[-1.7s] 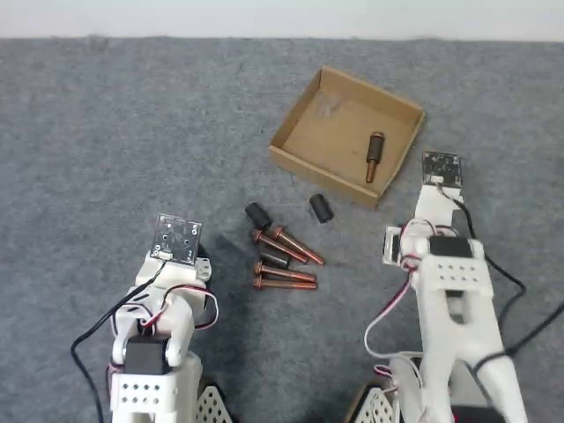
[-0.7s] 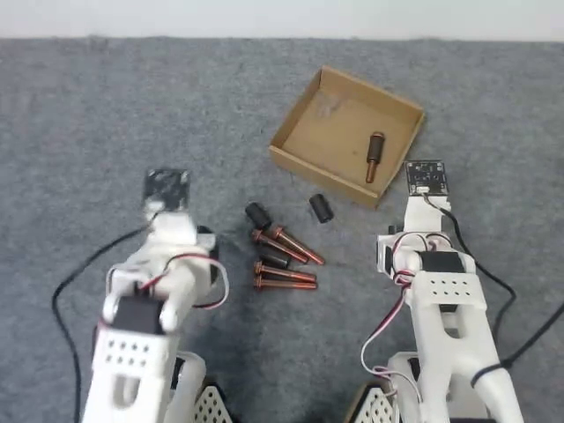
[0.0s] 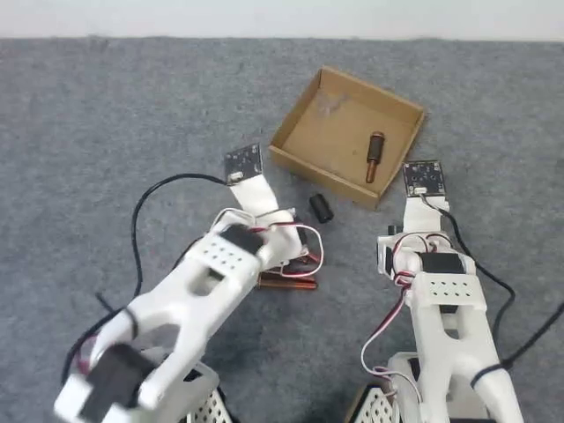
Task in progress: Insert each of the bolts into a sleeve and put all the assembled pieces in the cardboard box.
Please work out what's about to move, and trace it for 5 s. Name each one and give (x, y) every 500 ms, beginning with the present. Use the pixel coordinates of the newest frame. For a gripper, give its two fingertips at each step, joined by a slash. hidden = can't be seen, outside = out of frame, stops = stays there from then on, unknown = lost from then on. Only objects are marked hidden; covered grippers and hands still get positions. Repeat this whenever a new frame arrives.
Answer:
copper bolt: (299, 245) (300, 245) (299, 244) (290, 241) (265, 231) (200, 216) (179, 215) (179, 214) (178, 211) (201, 199) (224, 160)
black sleeve: hidden hidden hidden hidden hidden (371, 174) (359, 145) (316, 140) (293, 182) (289, 207) (286, 209)
left gripper: (271, 244)/(293, 235) (275, 242)/(296, 232) (281, 237)/(297, 228) (279, 228)/(292, 224) (256, 218)/(269, 215) (188, 206)/(201, 201) (168, 205)/(181, 201) (168, 204)/(181, 200) (168, 202)/(180, 197) (193, 189)/(206, 186) (215, 148)/(230, 145)
right gripper: (394, 241)/(411, 241) (390, 240)/(407, 240) (388, 240)/(405, 240) (387, 240)/(404, 239) (386, 239)/(402, 238) (371, 204)/(389, 202) (350, 152)/(370, 149) (307, 147)/(327, 141) (284, 189)/(304, 181) (280, 213)/(300, 205) (278, 215)/(297, 207)

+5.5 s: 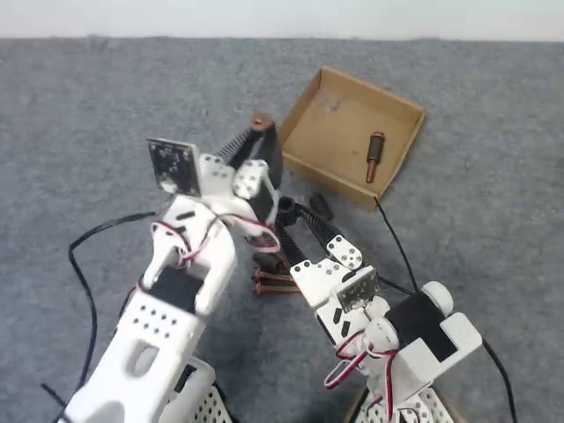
copper bolt: (263, 138) (271, 165) (271, 177) (279, 197) (289, 203) (296, 207) (299, 207) (305, 207) (338, 175) (362, 124) (361, 99)
black sleeve: (286, 209) (286, 209) (286, 209) (286, 209) (292, 208) (296, 208) (299, 208) (305, 207) (338, 175) (362, 123) (361, 94)
left gripper: (254, 129)/(270, 129) (264, 156)/(279, 158) (262, 169)/(279, 172) (268, 190)/(285, 193) (272, 194)/(297, 201) (277, 194)/(308, 204) (261, 183)/(293, 190) (197, 186)/(217, 186) (158, 218)/(164, 217) (153, 230)/(159, 228) (153, 230)/(159, 228)
right gripper: (278, 215)/(297, 207) (278, 215)/(297, 207) (279, 214)/(298, 205) (278, 215)/(297, 207) (284, 213)/(304, 204) (288, 211)/(308, 203) (290, 211)/(310, 203) (295, 209)/(316, 201) (327, 177)/(348, 170) (351, 124)/(373, 120) (351, 99)/(371, 96)

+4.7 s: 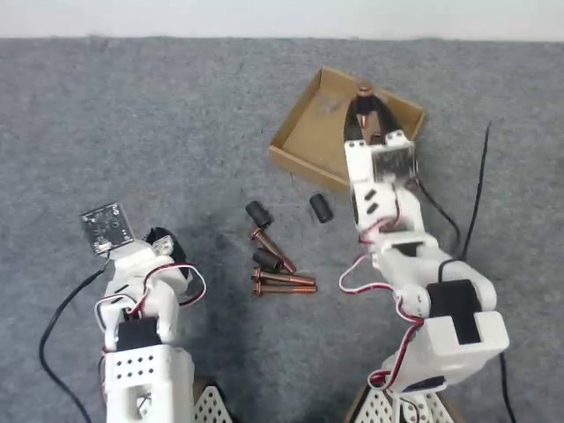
copper bolt: (365, 104) (359, 95) (374, 130) hidden hidden hidden (389, 160) stops
black sleeve: (365, 102) (358, 89) hidden hidden hidden hidden (390, 152) stops
assembled bolt and sleeve: (375, 157) hidden (370, 157) (365, 157) (352, 166) (346, 171) (346, 171) hidden hidden hidden hidden
right gripper: (354, 103)/(375, 100) (348, 97)/(368, 93) (365, 127)/(384, 125) (370, 146)/(395, 143) (369, 141)/(399, 137) (368, 139)/(398, 134) (357, 174)/(385, 166) (332, 203)/(358, 190) (317, 209)/(342, 196) (313, 213)/(336, 199) (313, 213)/(332, 203)

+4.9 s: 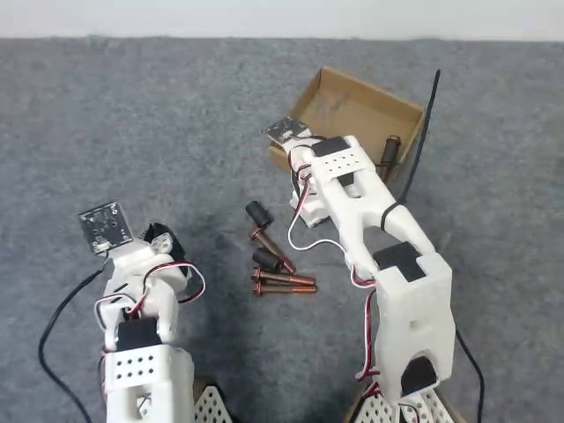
copper bolt: (273, 250) (273, 250) (273, 250) (273, 250) (273, 250) (273, 250) (273, 250) (270, 250) (255, 247) (213, 226) (205, 220)
black sleeve: (267, 260) (267, 260) (267, 260) (267, 260) (267, 260) (267, 260) (267, 260) (266, 261) (259, 268) stops
copper bolt: (285, 289) (285, 289) (285, 289) (285, 289) (285, 289) (285, 289) (285, 289) (285, 291) (286, 298) stops
left gripper: (151, 226)/(157, 224) (151, 226)/(157, 224) (151, 226)/(157, 224) (160, 233)/(166, 231) (163, 218)/(171, 216) (195, 226)/(206, 220) (227, 234)/(241, 225) (249, 240)/(266, 228) (236, 235)/(249, 227) (195, 218)/(204, 209) (186, 214)/(196, 204)
right gripper: (312, 213)/(331, 203) (317, 211)/(333, 203) (335, 219)/(351, 211) (369, 253)/(386, 247) (389, 271)/(405, 267) stops

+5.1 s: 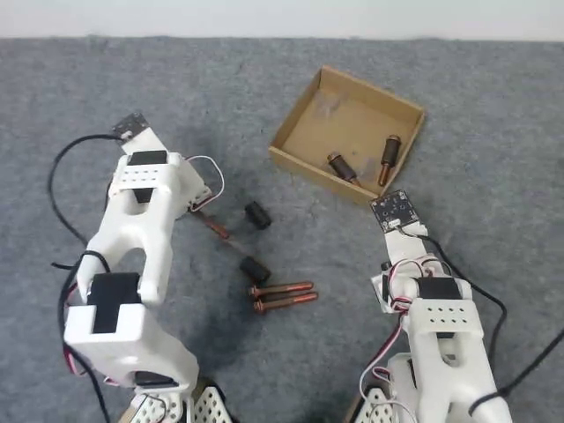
copper bolt: (205, 220) (214, 225) (214, 225) (209, 229) (211, 232) (213, 233) (213, 233) (212, 233) (211, 236) stops
black sleeve: hidden hidden hidden hidden hidden hidden hidden hidden (367, 197) (321, 188) (306, 160)
left gripper: (186, 214)/(196, 204) (194, 224)/(207, 211) (194, 228)/(209, 212) (196, 223)/(209, 214) (202, 221)/(214, 216) (204, 221)/(217, 218) (202, 221)/(216, 216) (203, 219)/(216, 216) (202, 222)/(214, 220) stops
right gripper: (388, 271)/(405, 267) (388, 271)/(405, 267) (388, 271)/(405, 267) (388, 271)/(405, 267) (388, 271)/(405, 267) (388, 271)/(405, 266) (389, 271)/(405, 266) (388, 267)/(405, 263) (362, 215)/(381, 211) (311, 194)/(331, 189) (295, 165)/(316, 159)

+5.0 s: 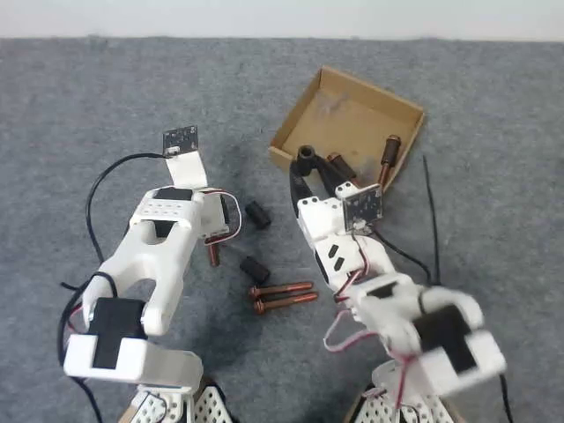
copper bolt: (211, 237) (211, 237) (211, 228) (194, 157) (245, 156) (280, 176) (289, 189) (289, 189) (283, 188) (281, 188) (286, 190)
black sleeve: (306, 160) (289, 207) (293, 220) stops
left gripper: (202, 223)/(214, 220) (202, 223)/(214, 220) (202, 214)/(214, 211) (183, 144)/(196, 140) (236, 146)/(251, 145) (272, 167)/(287, 167) (281, 178)/(297, 179) (280, 178)/(296, 179) (273, 177)/(289, 178) (270, 176)/(286, 178) (277, 181)/(293, 182)
right gripper: (295, 165)/(316, 159) (280, 212)/(300, 204) (285, 226)/(304, 217) stops

